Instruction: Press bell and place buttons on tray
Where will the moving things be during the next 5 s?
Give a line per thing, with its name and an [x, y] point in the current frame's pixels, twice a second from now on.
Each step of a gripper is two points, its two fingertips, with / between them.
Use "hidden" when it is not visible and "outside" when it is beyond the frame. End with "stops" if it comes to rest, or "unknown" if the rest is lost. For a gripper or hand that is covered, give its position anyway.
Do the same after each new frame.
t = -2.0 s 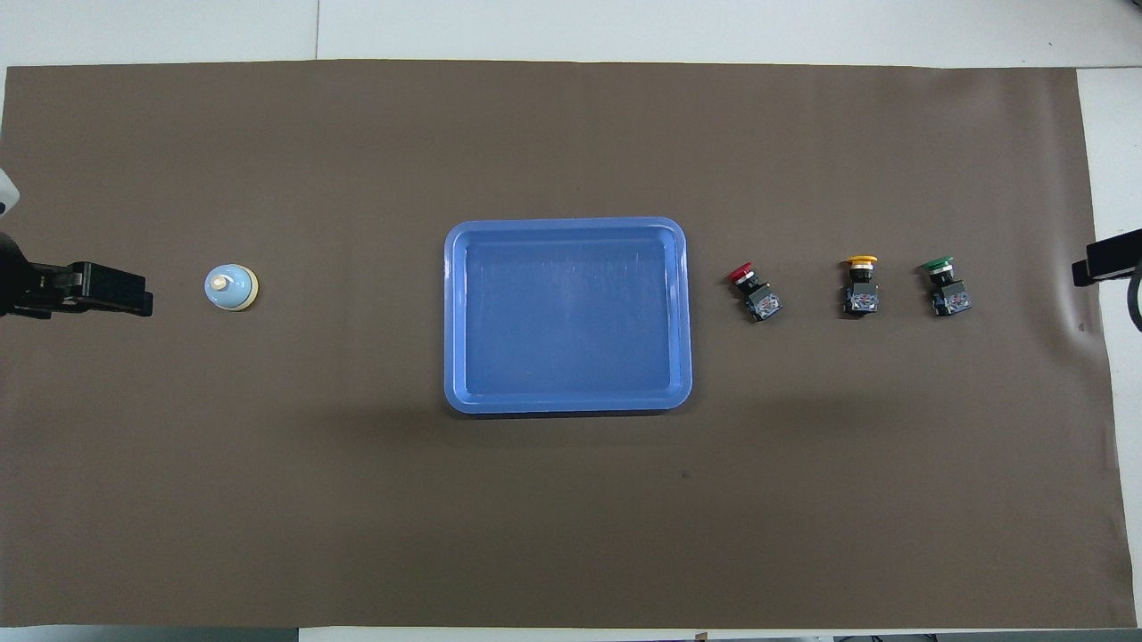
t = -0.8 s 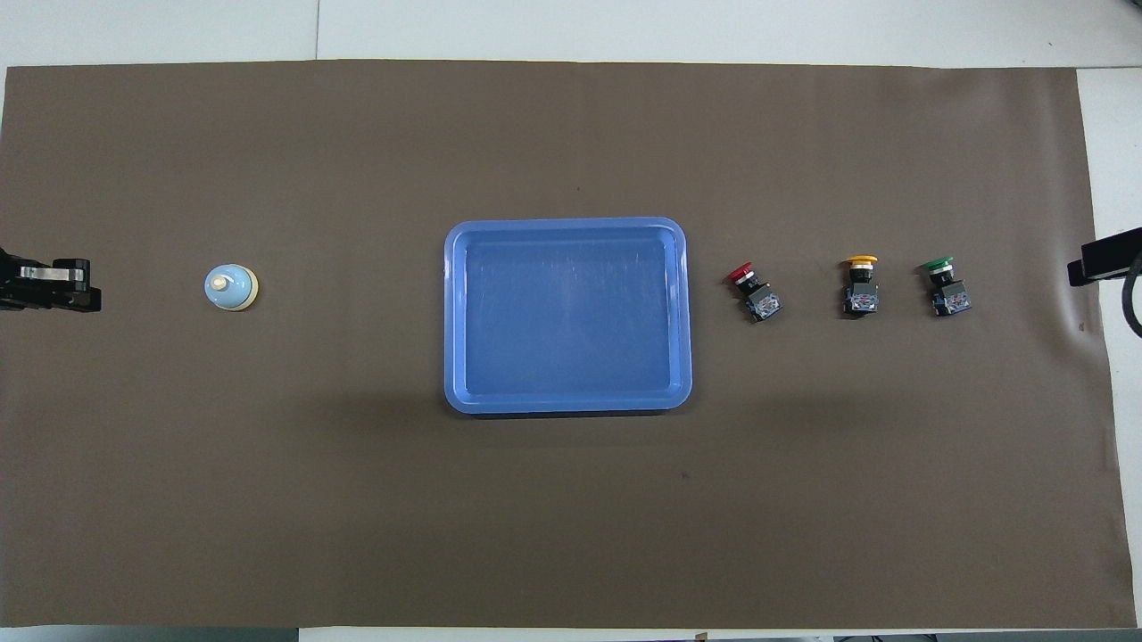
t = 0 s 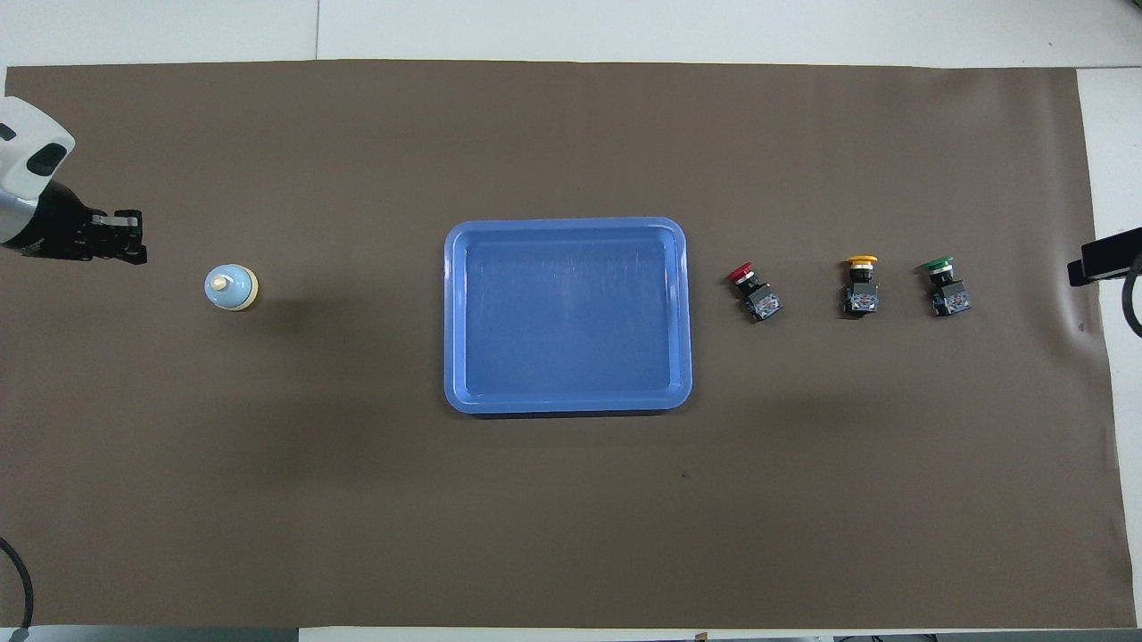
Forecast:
robot's left gripper: [130, 251]/[130, 252] [187, 262]/[187, 262] [211, 269]/[210, 269] [184, 259]/[163, 262] [147, 294]/[58, 303] [150, 324]/[54, 329] [155, 320]/[59, 324] [152, 318]/[54, 321] [148, 318]/[49, 321] [137, 319]/[37, 323] [137, 319]/[37, 323]
robot's right gripper: outside/[1081, 273] outside/[1081, 273] outside/[1081, 273] outside/[1081, 273] outside/[1081, 273] outside/[1081, 273] outside/[1109, 276] [1120, 245]/[1039, 243] [1040, 254]/[976, 273] [1006, 263]/[951, 289] [984, 275]/[932, 298]

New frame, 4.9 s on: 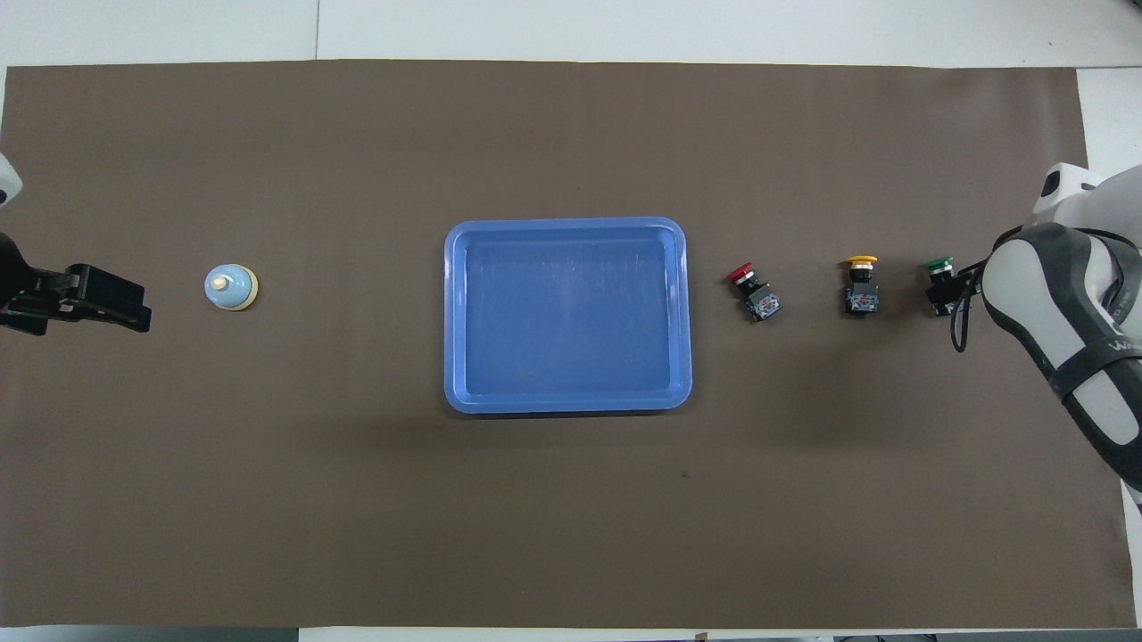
green push button: [946, 287] [946, 287] [943, 281] [923, 259] hidden hidden [642, 307] stops
robot's right gripper: [986, 272]/[934, 297] [970, 288]/[921, 306] [960, 295]/[934, 300] [890, 274]/[861, 271] [726, 304]/[697, 300] [659, 320]/[631, 317] [728, 298]/[663, 292] [863, 274]/[800, 290] [913, 292]/[852, 301] [916, 302]/[855, 305] [897, 303]/[841, 306]

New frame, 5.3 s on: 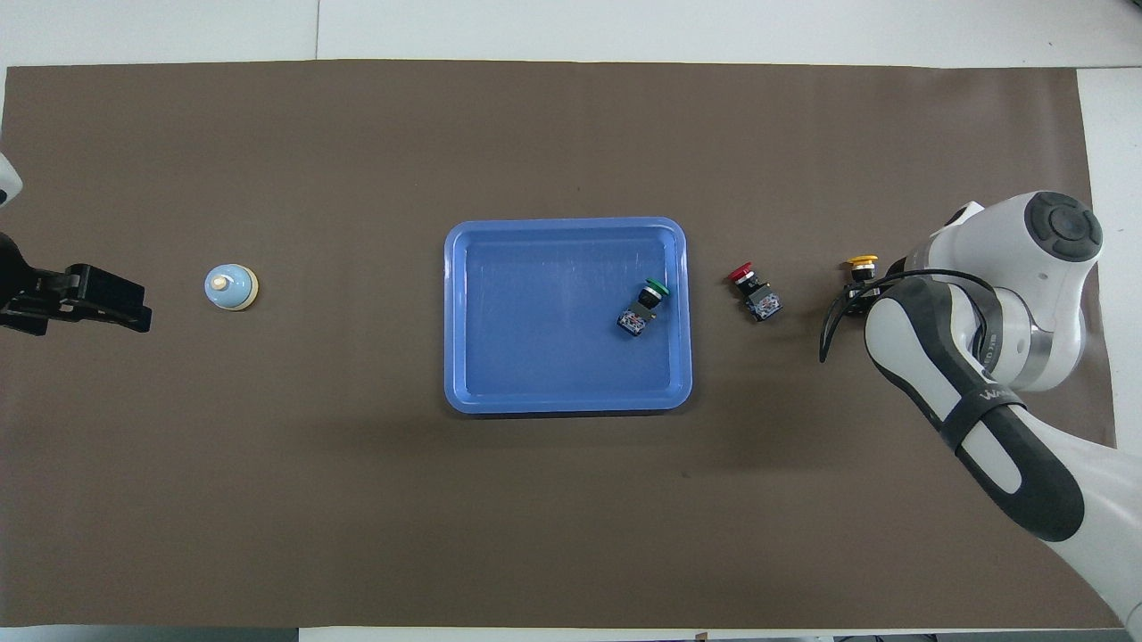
yellow push button: [862, 285] [811, 272] [757, 262] hidden hidden [603, 268] stops
red push button: [755, 292] [755, 292] hidden hidden [755, 292] hidden [755, 292] [755, 292] [754, 291] [747, 278] [739, 259]
robot's right gripper: [879, 306]/[849, 308] [819, 297]/[791, 295] [672, 290]/[643, 282] [611, 277]/[585, 266] [623, 296]/[580, 278] [741, 261]/[675, 246] [766, 275]/[710, 298] [787, 280]/[740, 314] [774, 292]/[746, 311] [770, 287]/[745, 295] [656, 284]/[626, 280]

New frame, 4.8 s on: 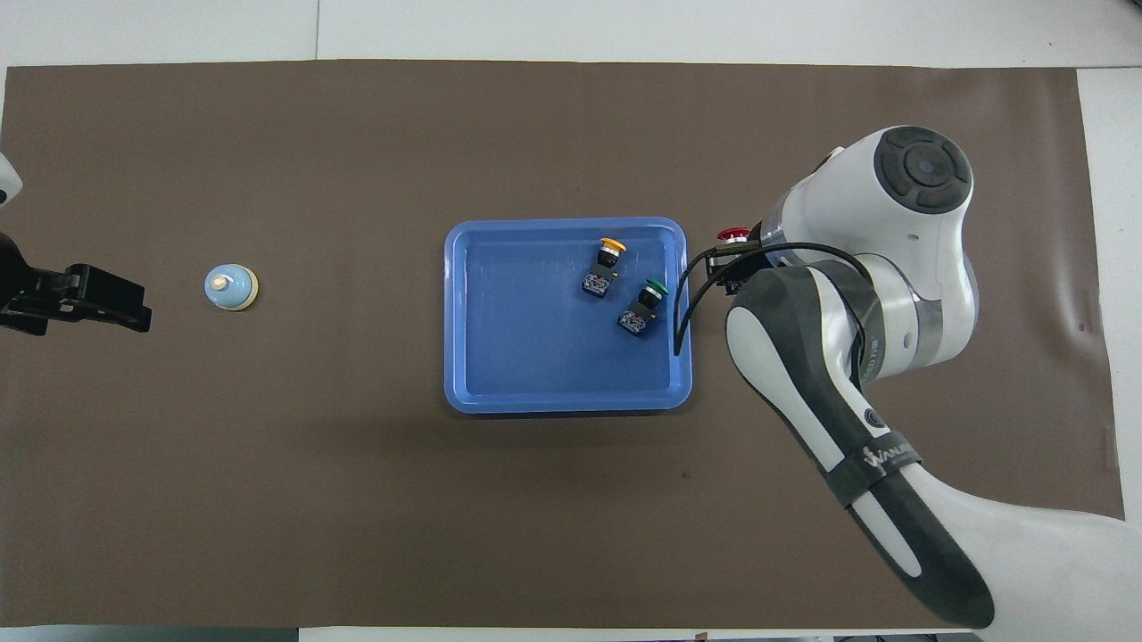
red push button: [739, 259] hidden [557, 291] stops
robot's left gripper: [137, 319]/[37, 323] [137, 319]/[37, 323] [137, 319]/[37, 323] [137, 319]/[37, 323] [137, 319]/[37, 323] [138, 321]/[38, 326] [126, 290]/[106, 293] [196, 258]/[195, 258] [218, 265]/[218, 265] [200, 240]/[187, 242] [158, 265]/[72, 276]
robot's right gripper: [722, 273]/[692, 272] [582, 294]/[554, 288] [584, 304]/[536, 293] [683, 259]/[615, 249] [958, 237]/[876, 235] [1068, 310]/[976, 305] [1089, 303]/[999, 304] [1104, 290]/[1008, 285] [1091, 292]/[995, 284] [1086, 301]/[990, 294] [1090, 301]/[994, 294]

